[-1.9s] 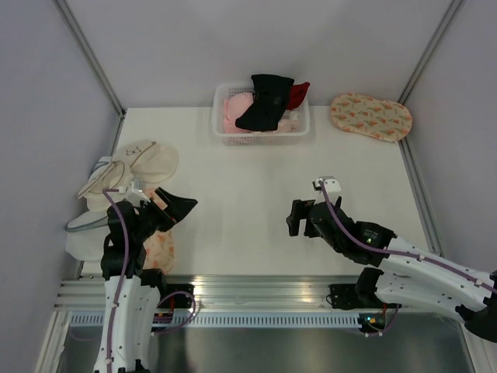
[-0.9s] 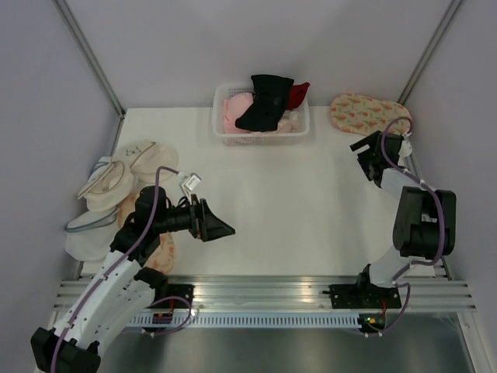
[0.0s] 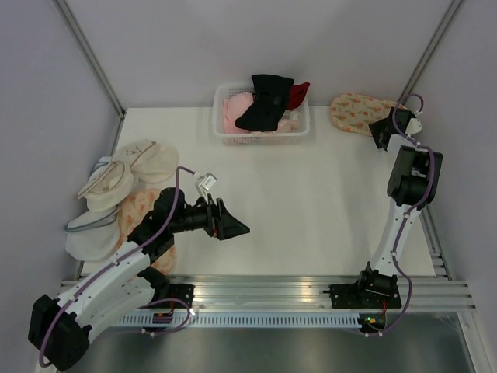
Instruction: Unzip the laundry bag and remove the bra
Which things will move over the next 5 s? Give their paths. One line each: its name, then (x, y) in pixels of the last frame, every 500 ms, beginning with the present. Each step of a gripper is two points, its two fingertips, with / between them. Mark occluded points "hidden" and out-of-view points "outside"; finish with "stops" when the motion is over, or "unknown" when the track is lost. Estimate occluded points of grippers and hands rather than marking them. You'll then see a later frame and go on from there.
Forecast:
peach patterned laundry bag with pink strap: (371, 117) (367, 120) (375, 116) (377, 116) (377, 116) (377, 116) (372, 119) (338, 151) (295, 209) (269, 213) (269, 214)
robot's left gripper: (238, 223)/(249, 229) (235, 229)/(246, 233) (235, 228)/(247, 231) (235, 228)/(248, 229) (234, 228)/(248, 229) (233, 230)/(246, 232) (231, 233)/(244, 235) (231, 233)/(244, 234) (231, 236)/(244, 235) (234, 235)/(246, 234) (247, 238)/(249, 237)
robot's right gripper: (372, 130)/(376, 139) (369, 142)/(369, 142) (338, 187)/(338, 187) (328, 204)/(328, 204) (343, 158)/(358, 175) (362, 123)/(368, 142) (360, 130)/(360, 130) (328, 169)/(328, 169) (297, 224)/(297, 224) (252, 236)/(261, 238) (288, 217)/(288, 217)

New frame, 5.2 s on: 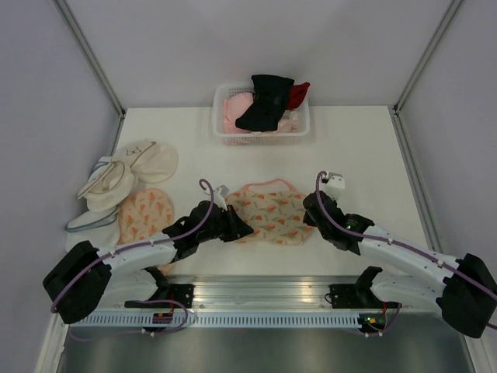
peach patterned laundry bag with pink strap: (269, 215) (269, 212) (274, 206) (277, 206) (279, 206) (278, 206) (277, 207) (271, 206) (264, 206) stops
robot's left gripper: (251, 230)/(252, 229) (252, 229)/(252, 229) (253, 202)/(253, 202) (248, 232)/(261, 228) (254, 233)/(268, 229) (270, 221)/(277, 221) (272, 222)/(272, 222) (266, 221)/(266, 221) (263, 221)/(263, 221) (263, 231)/(263, 231) (267, 234)/(267, 234)
robot's right gripper: (307, 210)/(307, 210) (305, 221)/(305, 221) (297, 238)/(297, 238) (292, 243)/(292, 243) (292, 244)/(292, 244) (300, 251)/(300, 251) (292, 250)/(301, 248) (285, 258)/(293, 256) (273, 255)/(282, 252) (270, 254)/(279, 250) (272, 249)/(274, 248)

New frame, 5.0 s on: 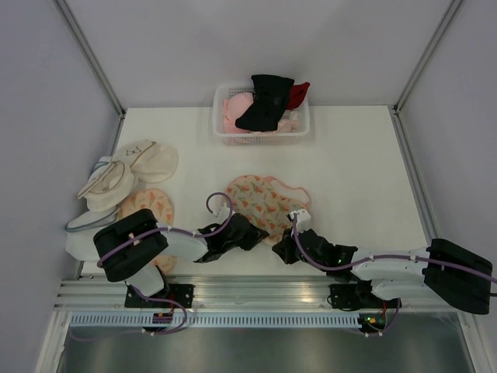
peach patterned laundry bag with pink strap: (266, 207) (263, 208) (259, 209) (257, 209) (255, 209) (249, 210) (239, 212) (233, 212) (237, 212) (240, 212) (245, 211)
robot's left gripper: (268, 234)/(268, 234) (268, 235)/(268, 235) (259, 236)/(259, 236) (255, 231)/(255, 231) (250, 228)/(250, 228) (239, 224)/(239, 224) (237, 230)/(237, 230) (228, 231)/(228, 231) (239, 235)/(239, 235) stops
robot's right gripper: (274, 247)/(274, 247) (276, 249)/(276, 249) (271, 255)/(271, 255) (271, 249)/(271, 249) (267, 246)/(267, 246) (259, 241)/(259, 241) (258, 248)/(260, 247) (261, 264)/(271, 259) (244, 260)/(254, 255) (258, 253)/(258, 253) (282, 252)/(282, 252)

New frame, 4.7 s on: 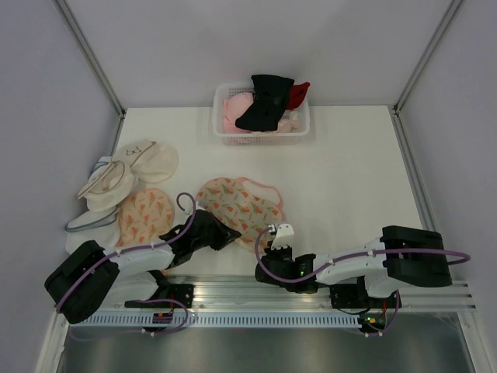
peach patterned laundry bag with pink strap: (240, 213) (250, 210) (265, 208) (265, 209) (270, 208) (279, 207) (283, 208) (277, 208) (277, 212) (276, 212) (264, 212)
robot's left gripper: (239, 233)/(239, 233) (243, 223)/(243, 223) (252, 224)/(252, 224) (253, 225)/(253, 225) (254, 229)/(254, 229) (257, 229)/(257, 229) (254, 218)/(268, 216) (243, 244)/(256, 237) (253, 230)/(253, 230) (247, 226)/(247, 226) (237, 227)/(237, 227)
robot's right gripper: (268, 255)/(268, 255) (290, 252)/(290, 252) (271, 262)/(286, 256) (268, 258)/(279, 254) (275, 250)/(275, 250) (280, 253)/(280, 253) (280, 257)/(280, 257) (258, 252)/(258, 252) (258, 260)/(258, 260) (262, 261)/(262, 261) (281, 257)/(281, 257)

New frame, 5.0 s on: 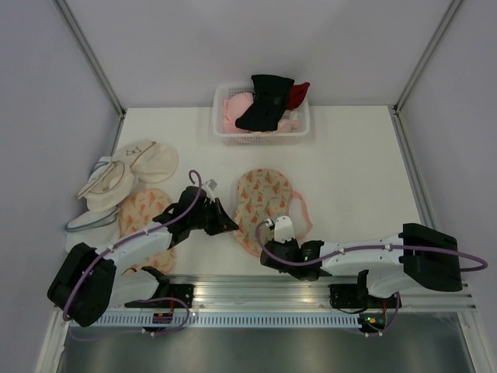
peach patterned laundry bag with pink strap: (264, 212) (273, 212) (266, 218) (263, 220) (264, 223) (262, 221) (280, 212) (281, 213) (261, 228) (258, 228) (256, 223)
robot's left gripper: (237, 227)/(237, 227) (247, 217)/(255, 215) (220, 227)/(232, 220) (215, 241)/(227, 231) (227, 234)/(227, 234) (224, 233)/(224, 233) (242, 208)/(242, 208) (228, 217)/(241, 210) (221, 237)/(235, 225) (240, 233)/(243, 229) (239, 227)/(239, 227)
robot's right gripper: (281, 257)/(281, 257) (279, 251)/(279, 251) (244, 259)/(244, 259) (235, 257)/(235, 257) (230, 260)/(230, 260) (258, 254)/(258, 254) (285, 235)/(285, 235) (275, 239)/(275, 239) (247, 254)/(247, 254) (245, 254)/(245, 254) (257, 264)/(257, 264)

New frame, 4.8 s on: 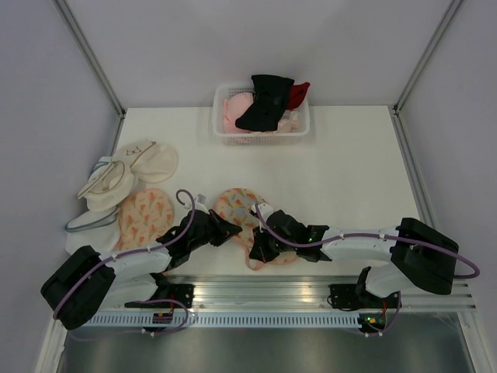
peach patterned laundry bag with pink strap: (257, 226) (256, 215) (275, 203) (267, 209) (259, 212) (252, 212) (250, 213) stops
robot's left gripper: (240, 228)/(240, 228) (236, 217)/(236, 217) (251, 204)/(265, 199) (231, 231)/(246, 223) (249, 232)/(249, 232) (240, 229)/(240, 229) (244, 238)/(244, 238) (243, 237)/(253, 237) (221, 227)/(235, 222) (199, 237)/(211, 226) (198, 239)/(210, 228)
robot's right gripper: (250, 256)/(250, 256) (283, 255)/(283, 255) (288, 245)/(288, 245) (251, 254)/(251, 254) (249, 259)/(249, 259) (279, 256)/(279, 256) (293, 236)/(293, 236) (297, 232)/(309, 230) (284, 231)/(301, 224) (239, 239)/(253, 227) (234, 237)/(234, 237)

